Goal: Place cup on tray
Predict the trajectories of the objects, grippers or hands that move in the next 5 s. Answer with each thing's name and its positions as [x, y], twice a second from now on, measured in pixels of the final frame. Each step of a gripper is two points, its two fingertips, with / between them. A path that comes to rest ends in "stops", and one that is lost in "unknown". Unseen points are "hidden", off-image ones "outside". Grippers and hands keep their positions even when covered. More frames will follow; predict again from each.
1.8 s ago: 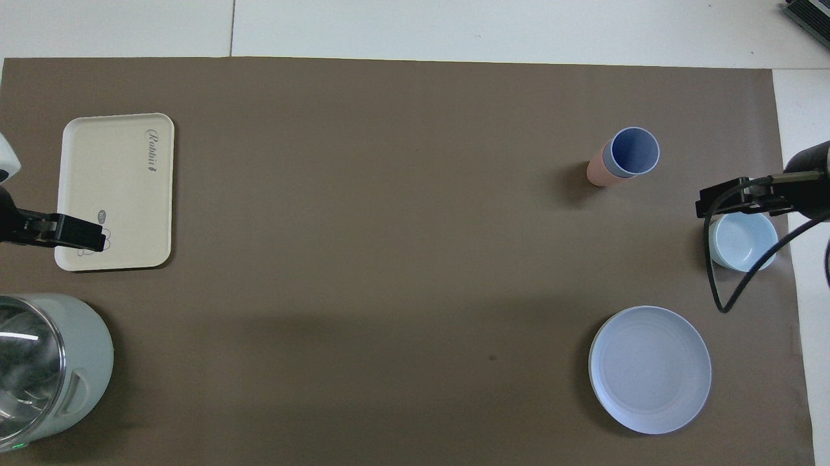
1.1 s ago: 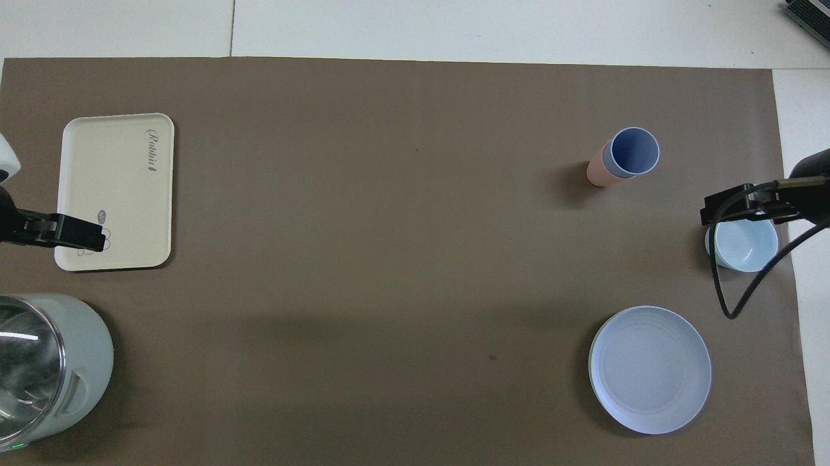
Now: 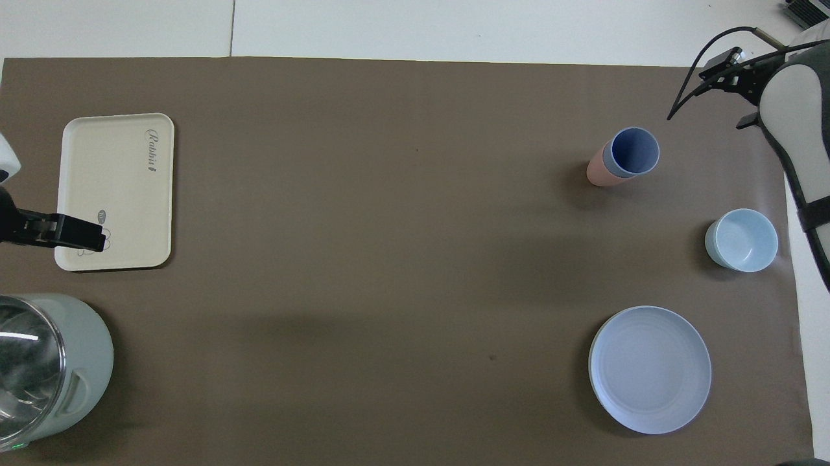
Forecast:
blue cup: [625, 155] [625, 155] [625, 155] [625, 155] [623, 155] [602, 155] [561, 155] [504, 167] [439, 168] [427, 166] [428, 165]
pink cup: [616, 163] [616, 163] [616, 163] [616, 163] [615, 163] [601, 163] [563, 162] [510, 174] [450, 177] [439, 176] [440, 176]
robot's left gripper: [97, 242]/[25, 237] [97, 242]/[25, 237] [97, 242]/[25, 237] [97, 242]/[25, 237] [97, 242]/[25, 237] [97, 242]/[25, 237] [97, 242]/[25, 237] [97, 242]/[25, 237] [97, 242]/[25, 237] [97, 242]/[25, 237] [112, 240]/[42, 236]
robot's right gripper: [740, 120]/[700, 90] [700, 137]/[675, 99] [665, 154]/[649, 114] [640, 168]/[626, 129] [625, 178]/[613, 139] [599, 185]/[588, 147] [558, 183]/[549, 144] [504, 205]/[496, 157] [441, 209]/[438, 158] stops

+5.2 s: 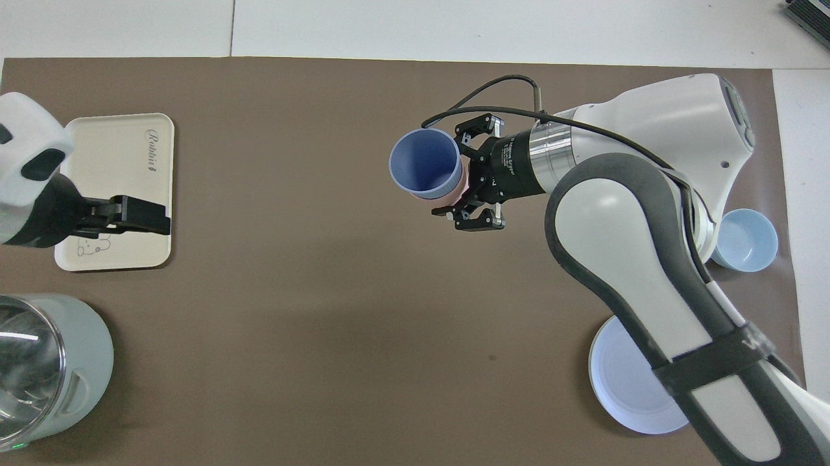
blue cup: [428, 164] [428, 164] [428, 164] [428, 161] [428, 154] [351, 131] [191, 155] [118, 166] [86, 179] [93, 192] [93, 192]
pink cup: [440, 176] [440, 176] [440, 176] [442, 174] [446, 172] [458, 173] [522, 193] [570, 183] [598, 179] [614, 182] [625, 179]
robot's left gripper: [163, 226]/[95, 230] [340, 179]/[283, 209] [402, 163]/[364, 187] [403, 163]/[393, 171] [396, 161]/[393, 164] [313, 137]/[310, 140] [152, 151]/[149, 153] [58, 165]/[55, 166] [48, 183]/[46, 184] [65, 179]/[41, 193] [54, 164]/[3, 181]
robot's right gripper: [435, 209]/[436, 159] [435, 209]/[435, 159] [435, 209]/[435, 159] [435, 209]/[435, 159] [440, 205]/[441, 155] [454, 210]/[453, 160] [514, 222]/[509, 175] [561, 213]/[556, 173] [588, 202]/[583, 164] [608, 205]/[603, 168] [624, 204]/[617, 161]

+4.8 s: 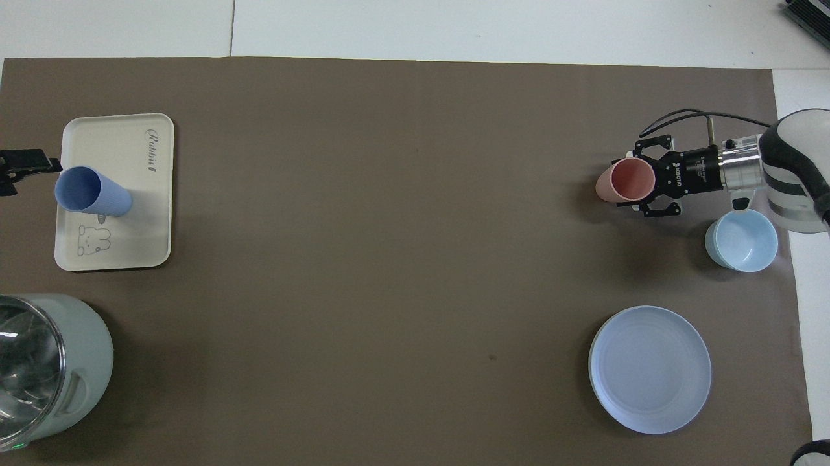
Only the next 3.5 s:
robot's left gripper: [53, 164]/[10, 186] [122, 183]/[65, 188] [160, 230]/[103, 212] [121, 240]/[58, 225] [111, 238]/[44, 229] [128, 225]/[57, 220] stops
robot's right gripper: [615, 202]/[610, 165] [644, 204]/[633, 161] [723, 196]/[688, 164] [737, 182]/[683, 163] [756, 200]/[688, 195] [776, 208]/[707, 203] [770, 214]/[699, 210] [779, 220]/[706, 216]

